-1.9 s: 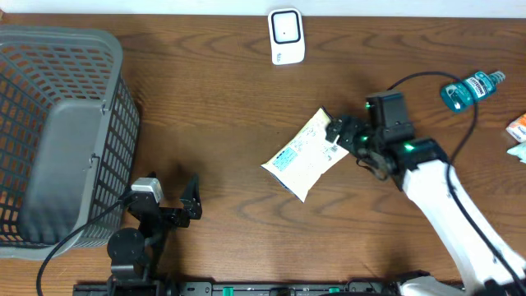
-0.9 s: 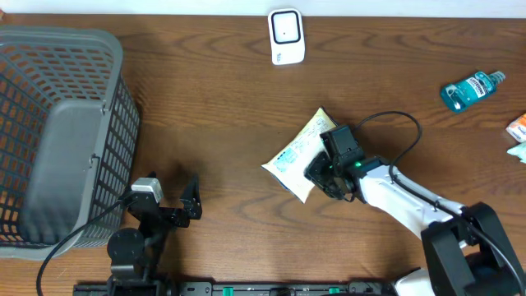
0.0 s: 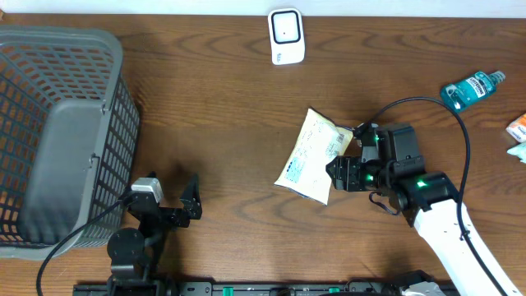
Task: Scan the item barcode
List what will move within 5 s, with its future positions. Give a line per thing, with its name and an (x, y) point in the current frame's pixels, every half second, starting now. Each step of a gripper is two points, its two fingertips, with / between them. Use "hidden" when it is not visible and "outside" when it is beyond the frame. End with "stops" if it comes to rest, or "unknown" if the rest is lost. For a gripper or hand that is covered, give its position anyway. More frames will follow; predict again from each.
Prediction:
white and yellow snack bag: (315, 156) (315, 156) (319, 157) (325, 158) (325, 160) (325, 160) (323, 155) (305, 143) (297, 137) (284, 143) (271, 149)
robot's right gripper: (327, 168)/(352, 168) (300, 163)/(327, 166) (290, 158)/(320, 167) (311, 173)/(311, 173) (286, 164)/(325, 161) (300, 169)/(336, 168) (318, 169)/(318, 169) (296, 150)/(296, 150) (304, 154)/(304, 154) (306, 162)/(306, 162) (290, 138)/(290, 138)

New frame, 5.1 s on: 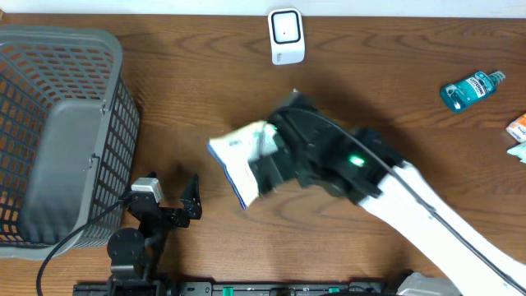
white and yellow snack bag: (268, 150) (270, 155) (273, 160) (273, 152) (264, 137) (275, 95) (287, 56) (292, 45) (293, 37) (290, 44) (298, 50)
robot's right gripper: (290, 148)/(290, 148) (331, 231)/(330, 231) (313, 220)/(313, 219) (295, 142)/(295, 142) (280, 160)/(280, 159) (281, 109)/(282, 108) (282, 57)/(282, 57) (293, 57)/(293, 57) (288, 43)/(288, 43) (290, 51)/(290, 51) (300, 61)/(300, 61)

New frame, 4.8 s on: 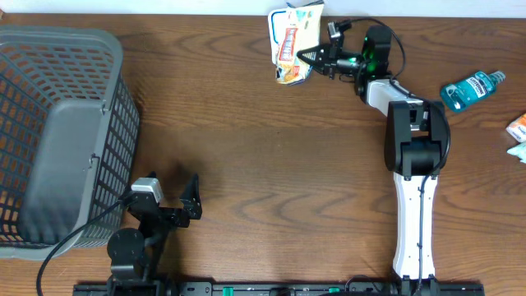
white and yellow snack bag: (298, 44) (298, 60) (297, 64) (314, 59) (417, 78) (488, 129) (488, 153) (483, 158) stops
robot's right gripper: (300, 56)/(300, 56) (300, 71)/(300, 72) (299, 74)/(299, 74) (299, 69)/(299, 69) (425, 68)/(425, 68) (491, 126)/(491, 126) (486, 145)/(497, 154) (473, 76)/(511, 106) (458, 121)/(504, 145) (436, 164)/(480, 190) (416, 158)/(464, 170)

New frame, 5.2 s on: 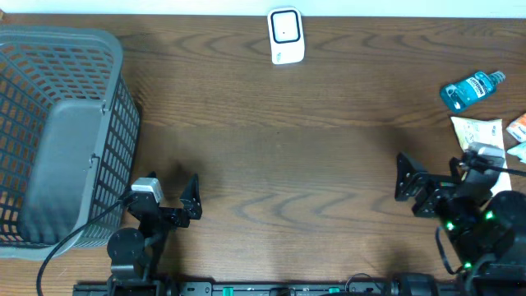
robot's right gripper: (401, 154)/(448, 160) (390, 164)/(434, 165) (382, 162)/(423, 160) (380, 166)/(419, 169) (387, 165)/(426, 170) (388, 165)/(427, 170) (388, 165)/(427, 170) (389, 166)/(433, 170) stops

